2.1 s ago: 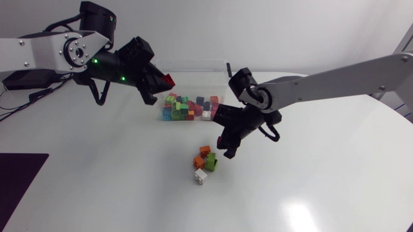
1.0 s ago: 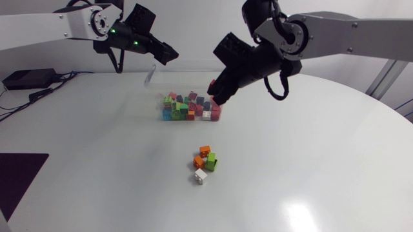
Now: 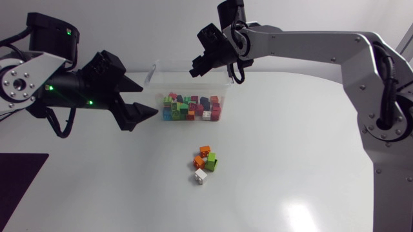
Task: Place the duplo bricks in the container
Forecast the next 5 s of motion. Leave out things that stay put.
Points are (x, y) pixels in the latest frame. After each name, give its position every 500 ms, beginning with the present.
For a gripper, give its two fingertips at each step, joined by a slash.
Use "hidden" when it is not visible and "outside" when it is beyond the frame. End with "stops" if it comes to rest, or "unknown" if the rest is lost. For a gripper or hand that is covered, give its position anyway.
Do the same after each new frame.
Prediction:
orange duplo brick: (199, 162) (199, 162) (199, 162) (199, 162) (199, 161) (189, 159) (170, 153) (159, 143) (147, 133) (145, 113) (157, 77)
lime green duplo brick: (211, 162) (211, 162) (211, 162) (211, 162) (211, 162) (211, 162) (211, 161) (211, 161) (211, 160) (215, 153) (215, 111)
robot's left gripper: (144, 93)/(159, 117) (167, 127)/(175, 155) (179, 146)/(188, 170) (189, 151)/(198, 174) (196, 154)/(204, 173) (192, 162)/(196, 171) (170, 151)/(174, 159) (157, 136)/(161, 144) (149, 129)/(154, 137) (146, 116)/(151, 125) (157, 71)/(163, 77)
robot's right gripper: (193, 70)/(201, 64) (217, 68)/(236, 54) (231, 108)/(250, 90) (231, 114)/(251, 96) (226, 126)/(245, 107) (216, 159)/(228, 135) (207, 178)/(216, 154) (205, 172)/(215, 150) (209, 176)/(216, 159) (212, 171)/(215, 164) (209, 120)/(213, 113)

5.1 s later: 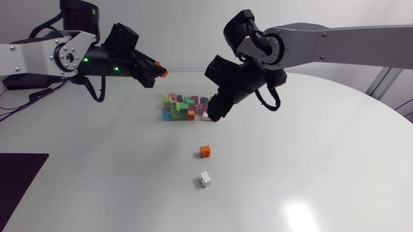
orange duplo brick: (160, 70) (166, 106) (173, 109) (174, 109) (174, 109) hidden hidden (174, 109) stops
orange duplo brick: (205, 151) (205, 151) (205, 151) (205, 151) (205, 151) (205, 151) (201, 150) (190, 141) (168, 111) (157, 78) (162, 79)
lime green duplo brick: (215, 101) hidden hidden (211, 79) (217, 108) (217, 109) (217, 109) (217, 109) hidden (217, 109) hidden
white duplo brick: (205, 179) (205, 179) (205, 179) (205, 179) (205, 179) (205, 179) (205, 179) (205, 179) hidden hidden (211, 118)
robot's left gripper: (161, 68)/(167, 73) (160, 59)/(175, 69) (133, 53)/(155, 70) (137, 91)/(156, 112) (172, 130)/(184, 152) (197, 137)/(204, 160) (204, 146)/(207, 158) (187, 144)/(188, 151) (166, 114)/(169, 121) (152, 72)/(157, 78) (159, 58)/(165, 61)
robot's right gripper: (209, 116)/(214, 110) (201, 82)/(207, 77) (202, 74)/(208, 70) (194, 73)/(204, 67) (207, 69)/(228, 55) (226, 142)/(243, 120) (218, 179)/(231, 153) (206, 193)/(220, 171) (204, 184)/(211, 173) (213, 168)/(217, 163) (212, 130)/(217, 125)

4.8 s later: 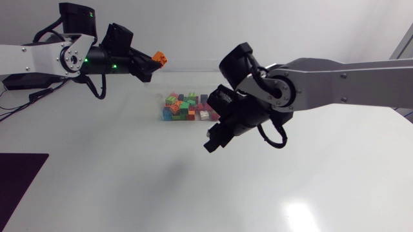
orange duplo brick: (159, 59) (166, 108) stops
white duplo brick: (212, 134) (210, 94) (205, 60) (202, 64) (199, 92) (198, 104) stops
robot's left gripper: (158, 64)/(163, 68) (157, 66)/(171, 72) (135, 45)/(156, 53) (124, 60)/(146, 72) (109, 70)/(132, 84) (86, 80)/(111, 96) (68, 90)/(97, 107) (58, 99)/(91, 117) (53, 109)/(88, 127) (52, 132)/(89, 141) (54, 144)/(89, 147)
robot's right gripper: (212, 143)/(217, 139) (208, 107)/(214, 103) (203, 65)/(209, 62) (196, 52)/(202, 50) (189, 65)/(205, 57) (230, 34)/(258, 19) (285, 53)/(323, 34) (334, 80)/(382, 64) (356, 109)/(409, 97) (333, 134)/(376, 128) (321, 146)/(357, 145)

